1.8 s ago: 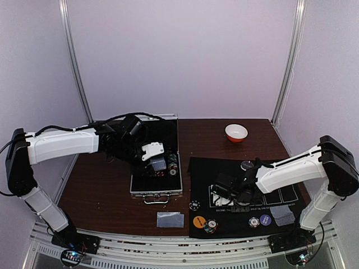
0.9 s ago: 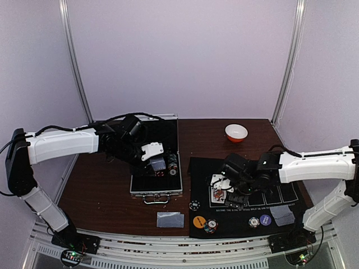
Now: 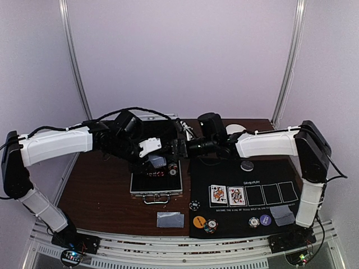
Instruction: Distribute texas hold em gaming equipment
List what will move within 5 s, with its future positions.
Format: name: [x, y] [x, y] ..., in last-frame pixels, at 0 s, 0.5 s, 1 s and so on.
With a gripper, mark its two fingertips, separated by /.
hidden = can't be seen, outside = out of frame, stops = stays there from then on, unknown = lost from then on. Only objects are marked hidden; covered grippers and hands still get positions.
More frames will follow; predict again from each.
ten of diamonds card: [157, 159] [157, 159] [158, 159] [164, 157] [172, 151] [177, 150] [169, 155] [169, 157] stops
right gripper: [163, 146]/[164, 155] [162, 150]/[163, 157] [160, 154]/[162, 159] [167, 155]/[168, 157] [175, 151]/[177, 153] [178, 149]/[179, 151] [171, 154]/[173, 156] [171, 156]/[172, 158] [171, 158]/[172, 160] stops

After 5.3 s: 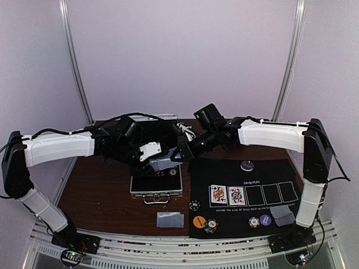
ten of diamonds card: [169, 159] [171, 158] [174, 158] [176, 154] [178, 150] [206, 156] [243, 164] hidden hidden hidden hidden
right gripper: [171, 159]/[172, 160] [173, 158]/[174, 160] [176, 158]/[177, 160] [178, 154]/[179, 156] [180, 149]/[181, 151] [208, 155]/[210, 157] [245, 164]/[247, 165] [251, 184]/[253, 186] [252, 192]/[254, 194] [253, 194]/[255, 196] [251, 196]/[259, 197]

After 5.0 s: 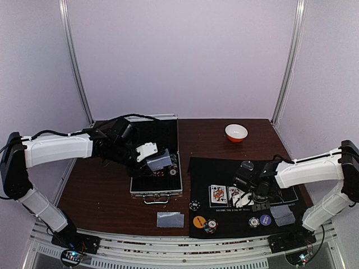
blue-backed playing card: [159, 159] [159, 159] [159, 159] [159, 160] [170, 150] [219, 148] [273, 171] [273, 191] stops
right gripper: [251, 196]/[259, 197] [230, 168]/[239, 170] [185, 130]/[187, 135] [167, 145]/[169, 153] [178, 142]/[179, 146] [226, 146]/[227, 148] [279, 170]/[280, 172] [279, 191]/[280, 193] [278, 194]/[279, 196] [278, 193]/[280, 201] [281, 173]/[284, 182]

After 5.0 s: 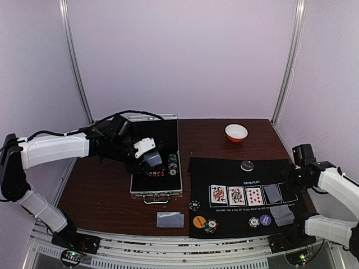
blue-backed playing card: [153, 157] [153, 157] [153, 157] [153, 157] [153, 157] [152, 156] [152, 155] [153, 155] [155, 153] [159, 152] [159, 151]
right gripper: [282, 172]/[284, 181] [280, 183]/[283, 192] [259, 165]/[262, 172] [238, 146]/[241, 152] [217, 128]/[220, 131] [173, 140]/[175, 147] [154, 149]/[156, 154] [154, 153]/[155, 155] [160, 151]/[161, 154] [164, 149]/[165, 151] [163, 149]/[164, 151]

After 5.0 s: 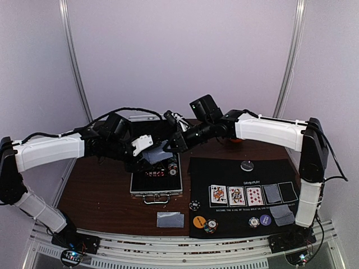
blue-backed playing card: [159, 151] [162, 151] [188, 140] [235, 140] [280, 175] [288, 188] [286, 190] stops
deck of blue-backed cards: [152, 156] [152, 156] [152, 156] [152, 156] [152, 156] [152, 156] [151, 155] [151, 155] [148, 154] [126, 160] [114, 184]
left gripper: [153, 148]/[148, 164] [153, 148]/[148, 164] [153, 148]/[148, 164] [153, 148]/[148, 164] [153, 147]/[148, 164] [153, 147]/[147, 163] [153, 147]/[147, 163] [153, 147]/[147, 163] [149, 145]/[144, 162] [128, 153]/[124, 168] [118, 174]/[114, 186]
right gripper: [163, 149]/[164, 151] [166, 148]/[167, 150] [192, 138]/[193, 140] [239, 139]/[240, 141] [283, 173]/[284, 175] [292, 185]/[293, 187] [290, 187]/[291, 191] [291, 181]/[296, 192] [296, 162]/[305, 180] [285, 134]/[288, 139] [273, 130]/[275, 138]

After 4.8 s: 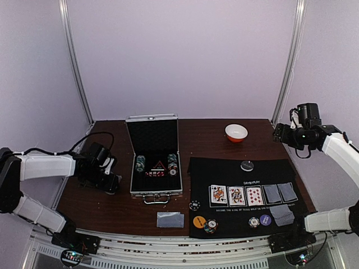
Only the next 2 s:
left gripper: [119, 179]/[113, 191] [117, 164]/[115, 176] [108, 144]/[108, 157] [96, 152]/[96, 165] [98, 154]/[98, 166]
right gripper: [274, 133]/[275, 140] [272, 124]/[274, 134] [273, 128]/[274, 140] [273, 150]/[273, 162] [268, 150]/[269, 162]

